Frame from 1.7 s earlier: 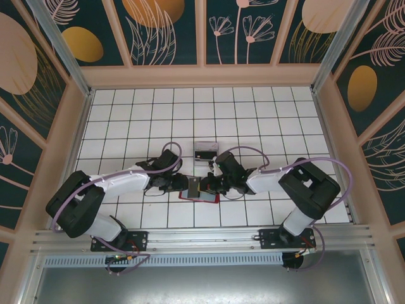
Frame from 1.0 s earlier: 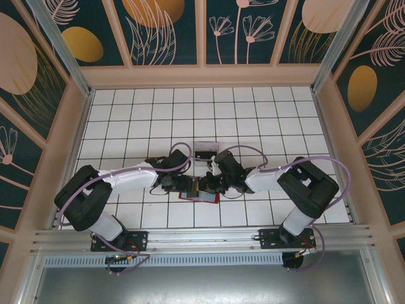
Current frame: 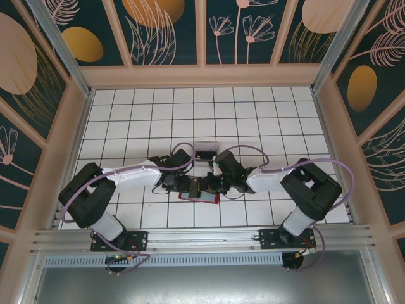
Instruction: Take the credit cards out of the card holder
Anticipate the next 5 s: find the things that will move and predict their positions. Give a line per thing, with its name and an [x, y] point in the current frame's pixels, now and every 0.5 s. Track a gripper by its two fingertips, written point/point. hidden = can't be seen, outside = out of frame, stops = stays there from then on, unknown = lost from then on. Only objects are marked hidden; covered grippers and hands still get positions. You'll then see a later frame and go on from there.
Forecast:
black credit card: [195, 187] [198, 187] [203, 176] [204, 161] [204, 153] stops
robot's left gripper: [177, 187]/[186, 188] [177, 187]/[186, 187] [177, 187]/[184, 188] [174, 189]/[181, 189] [170, 190]/[179, 190] [169, 188]/[179, 188] [169, 188]/[179, 189] [169, 189]/[179, 189] [155, 177]/[177, 178] [128, 154]/[149, 150] [105, 148]/[127, 141]
robot's right gripper: [198, 189]/[199, 189] [201, 188]/[201, 188] [206, 180]/[206, 180] [206, 160]/[206, 160] [209, 152]/[209, 152] [210, 150]/[210, 150] [210, 153]/[210, 153] [208, 152]/[208, 146] [215, 144]/[221, 127] [250, 138]/[271, 130] [268, 140]/[290, 141]

